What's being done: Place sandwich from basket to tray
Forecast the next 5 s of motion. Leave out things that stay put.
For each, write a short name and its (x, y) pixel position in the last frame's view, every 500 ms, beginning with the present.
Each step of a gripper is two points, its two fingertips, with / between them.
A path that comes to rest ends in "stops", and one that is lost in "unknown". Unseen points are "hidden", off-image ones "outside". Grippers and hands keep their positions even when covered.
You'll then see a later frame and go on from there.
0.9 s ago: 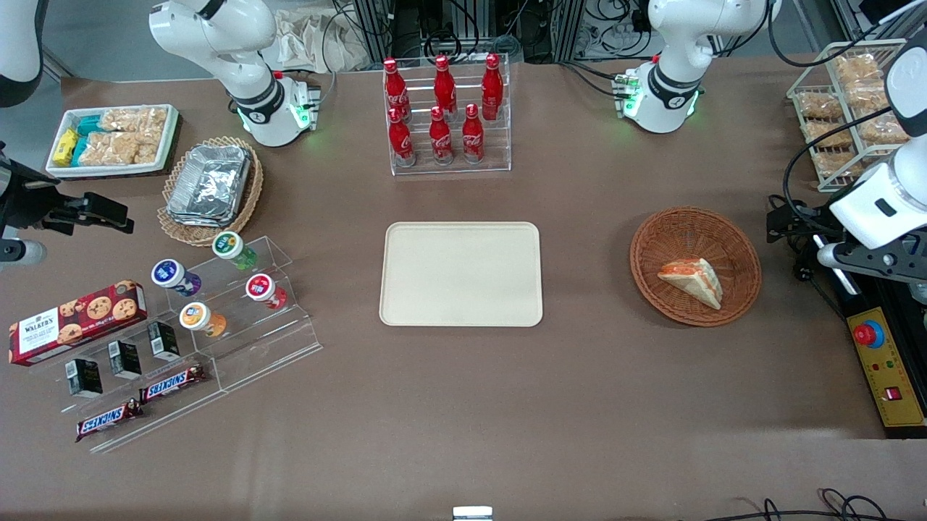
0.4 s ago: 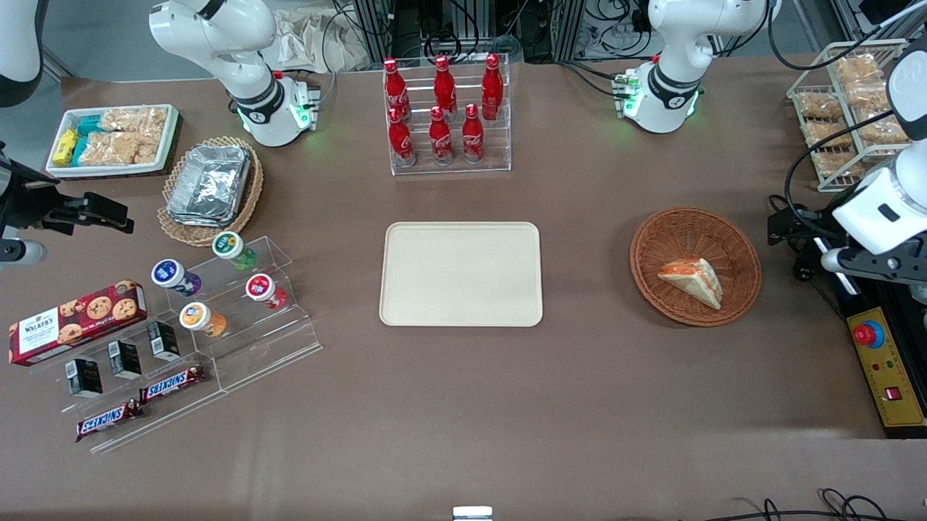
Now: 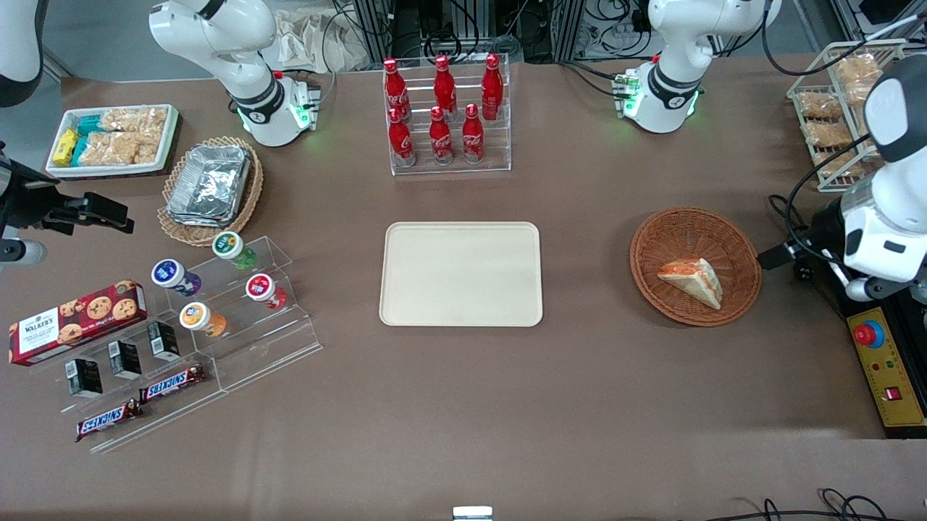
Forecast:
triangular sandwich: (694, 279) (694, 279) (694, 279) (694, 279) (694, 279) (695, 282) (693, 274) (687, 256) (663, 250) (608, 266) (553, 281)
gripper: (763, 264)/(808, 243) (735, 279)/(759, 245) (711, 282)/(724, 245) (701, 288)/(713, 252) (693, 291)/(705, 256) (689, 283)/(695, 266) (701, 275)/(707, 264) (729, 242)/(738, 236) (635, 218)/(647, 216) (564, 240)/(574, 239) (529, 262)/(539, 260)

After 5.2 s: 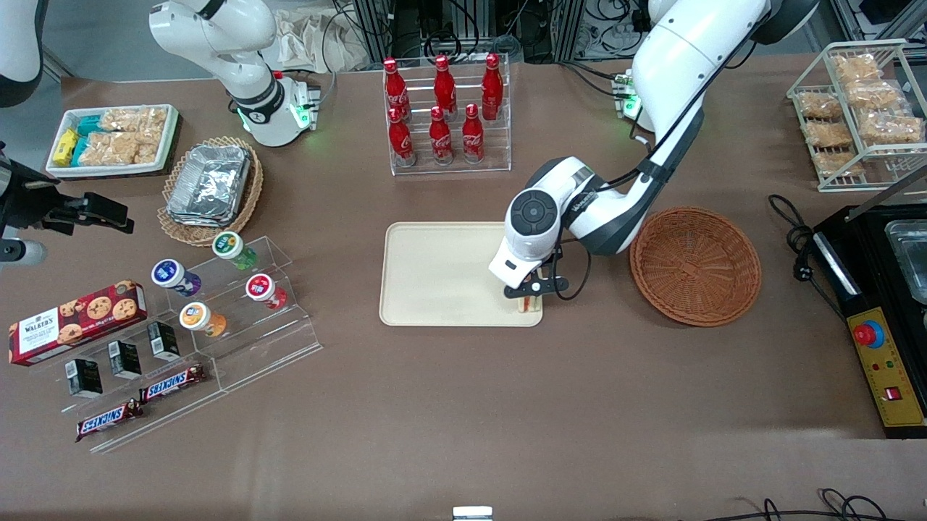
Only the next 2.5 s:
gripper: (524, 266)/(533, 265) (515, 274)/(531, 271) (510, 276)/(548, 267) (552, 271)/(593, 249) (689, 250)/(734, 223) (784, 209)/(845, 205)

